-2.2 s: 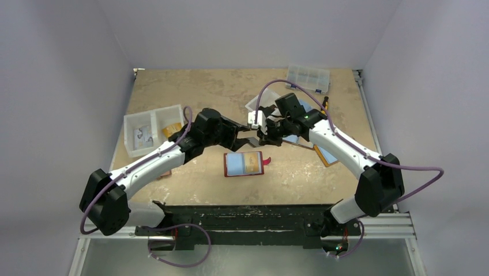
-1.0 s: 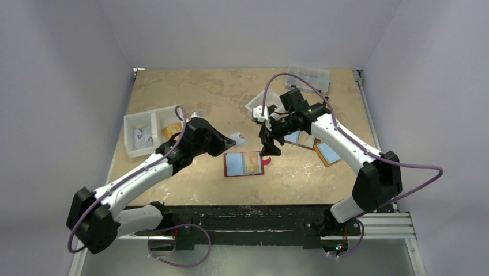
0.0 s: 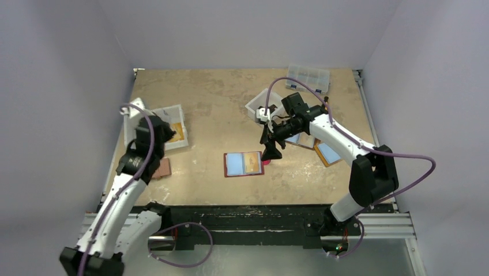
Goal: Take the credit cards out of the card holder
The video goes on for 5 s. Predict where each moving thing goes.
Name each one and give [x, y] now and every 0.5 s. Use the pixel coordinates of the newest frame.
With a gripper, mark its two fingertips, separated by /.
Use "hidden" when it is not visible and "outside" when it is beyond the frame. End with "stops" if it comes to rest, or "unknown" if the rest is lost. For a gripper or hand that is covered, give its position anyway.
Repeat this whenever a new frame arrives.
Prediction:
silver credit card: hidden [135, 115] [137, 123] [140, 128] [140, 129] stops
left gripper: [155, 121]/[152, 124] [141, 119]/[142, 124] [142, 125]/[143, 132] [146, 130]/[147, 138] [152, 132]/[153, 140] [159, 134]/[159, 142] [165, 137]/[165, 144] [171, 139]/[171, 146] [178, 141]/[178, 148] [184, 143]/[184, 150] [190, 146]/[190, 151]

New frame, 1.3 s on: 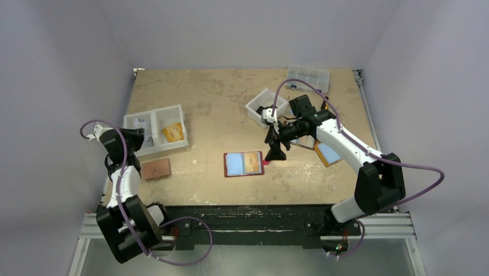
left gripper: [144, 129]/[144, 137] [150, 131]/[151, 139] [156, 133]/[157, 141] [163, 136]/[163, 143] [169, 138]/[169, 145] [175, 140]/[175, 147] [182, 142]/[182, 149] [188, 145]/[188, 151] [194, 147]/[194, 153] [201, 149]/[200, 155] [207, 152]/[206, 157]
right gripper: [266, 160]/[286, 158] [265, 160]/[284, 158] [264, 160]/[282, 158] [263, 160]/[281, 158] [263, 160]/[279, 158] [262, 160]/[277, 158] [261, 160]/[275, 158] [260, 160]/[274, 158] [259, 160]/[272, 158] stops

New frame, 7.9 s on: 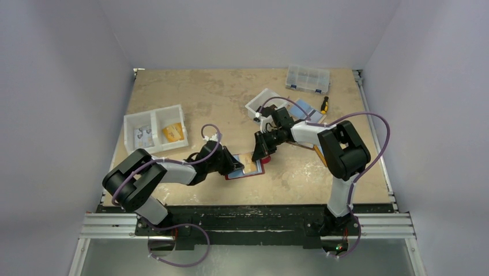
right gripper: [253, 159]/[258, 159] [253, 161]/[258, 160] [254, 162]/[258, 161] [254, 163]/[259, 162] [255, 165]/[259, 164] [255, 166]/[259, 165] [256, 168]/[259, 166] [256, 169]/[259, 167] stops

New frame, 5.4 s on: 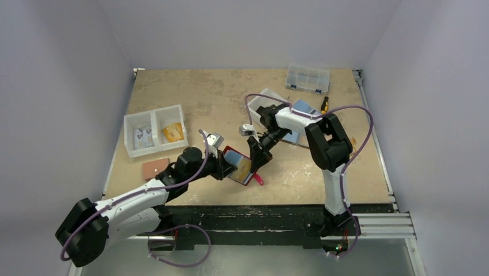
red card holder: [238, 165] [241, 168] [242, 170] [243, 171] [243, 172] [243, 172] [244, 173] [243, 175] [239, 177] [236, 177] [234, 176]
gold credit card: [242, 169] [245, 171] [247, 173] [248, 174] [249, 175] [250, 175] [251, 175] [251, 176] [246, 179] [243, 178] [241, 178]
left gripper: [235, 166]/[231, 171] [237, 164]/[228, 172] [240, 164]/[228, 173] [244, 165]/[232, 173] [248, 166]/[236, 173] [251, 167]/[239, 174] [250, 169]/[239, 175] [246, 170]/[240, 174] [242, 173]/[237, 177] [240, 172]/[235, 176] [238, 172]/[233, 176]

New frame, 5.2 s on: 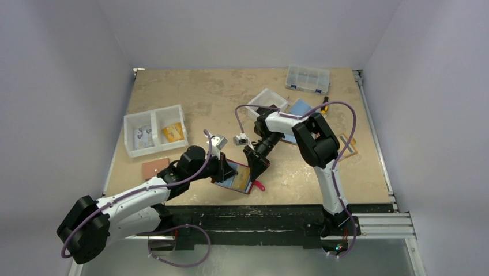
gold credit card: [241, 178] [244, 176] [244, 176] [245, 176] [242, 177] [239, 178] [234, 174] [230, 170] [235, 167] [241, 166] [242, 166]
left gripper: [237, 172]/[232, 176] [236, 174]/[231, 178] [240, 178]/[228, 184] [241, 175]/[234, 179] [238, 176]/[233, 179] [233, 178]/[230, 180] [228, 175]/[226, 177] [226, 170]/[225, 172] [231, 166]/[229, 169] [236, 164]/[235, 167] [239, 163]/[228, 169]
right gripper: [252, 180]/[254, 178] [254, 179]/[257, 178] [254, 179]/[257, 178] [256, 179]/[258, 178] [254, 180]/[256, 178] [254, 181]/[256, 179] [255, 179]/[257, 178] [260, 172]/[271, 163] [256, 156]/[264, 161] [249, 155]/[254, 163] [245, 165]/[247, 168]

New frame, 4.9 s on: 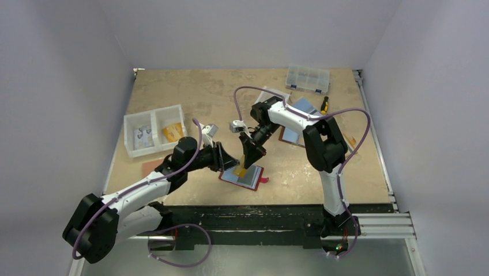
gold credit card: [242, 166] [242, 167] [243, 167] [244, 164] [236, 152] [216, 133] [188, 122] [171, 122] [171, 128] [173, 132] [173, 132]
left gripper: [239, 162]/[228, 168] [238, 169]/[226, 176] [239, 171]/[232, 176] [239, 168]/[237, 170] [232, 157]/[230, 159] [214, 140]/[213, 142] [189, 128]/[187, 131] [174, 126]/[171, 129] [173, 128]/[167, 132] [170, 120]/[160, 127] [174, 105]/[154, 99]
right gripper: [245, 165]/[247, 168] [245, 166]/[247, 168] [245, 166]/[247, 168] [251, 155]/[255, 162] [269, 139]/[272, 152] [283, 133]/[282, 149] [284, 136]/[284, 152] [283, 139]/[285, 155] stops

